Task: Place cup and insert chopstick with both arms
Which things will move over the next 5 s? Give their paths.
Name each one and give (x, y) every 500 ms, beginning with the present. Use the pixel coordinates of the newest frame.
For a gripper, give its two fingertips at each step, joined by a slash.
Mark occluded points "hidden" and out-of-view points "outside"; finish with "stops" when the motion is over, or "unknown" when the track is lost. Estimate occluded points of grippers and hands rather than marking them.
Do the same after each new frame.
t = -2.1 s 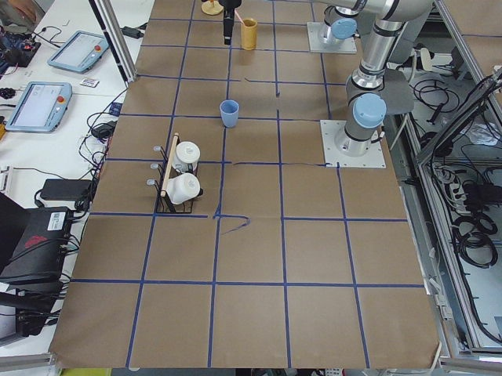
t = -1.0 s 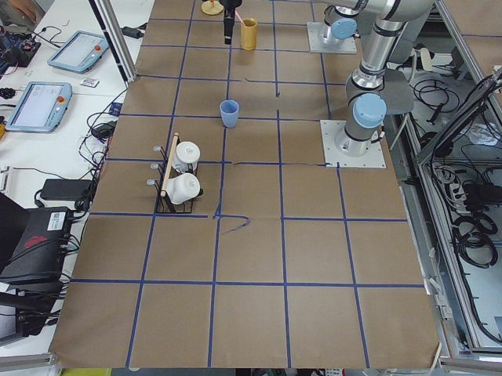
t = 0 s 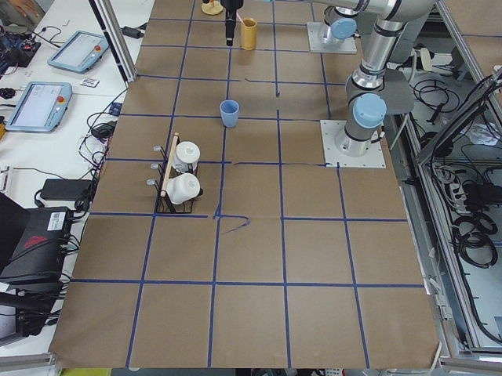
light blue cup: (229, 114) (229, 114) (229, 114) (229, 114) (229, 114) (229, 114) (229, 112) (228, 99) (228, 85) (229, 76) (235, 73)
left gripper: (230, 45)/(230, 42) (229, 46)/(229, 43) (228, 47)/(228, 44) (226, 58)/(226, 55) (225, 81)/(225, 77) (226, 103)/(226, 98) (227, 105)/(227, 101) (227, 91)/(227, 87) (227, 77)/(227, 74) (228, 67)/(228, 64) (233, 65)/(233, 62)

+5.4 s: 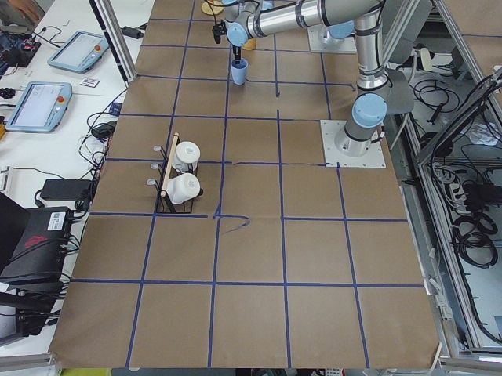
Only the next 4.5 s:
pink chopstick: hidden hidden hidden (230, 30) (234, 41) (237, 52) (234, 59) stops
left gripper: (238, 63)/(238, 60) (237, 59)/(237, 55) (238, 53)/(238, 50) (239, 49)/(239, 46) (242, 51)/(242, 48) stops
right gripper: outside outside outside (227, 11)/(227, 9) (231, 23)/(231, 21) (234, 34)/(234, 32) (231, 33)/(231, 30) outside outside outside

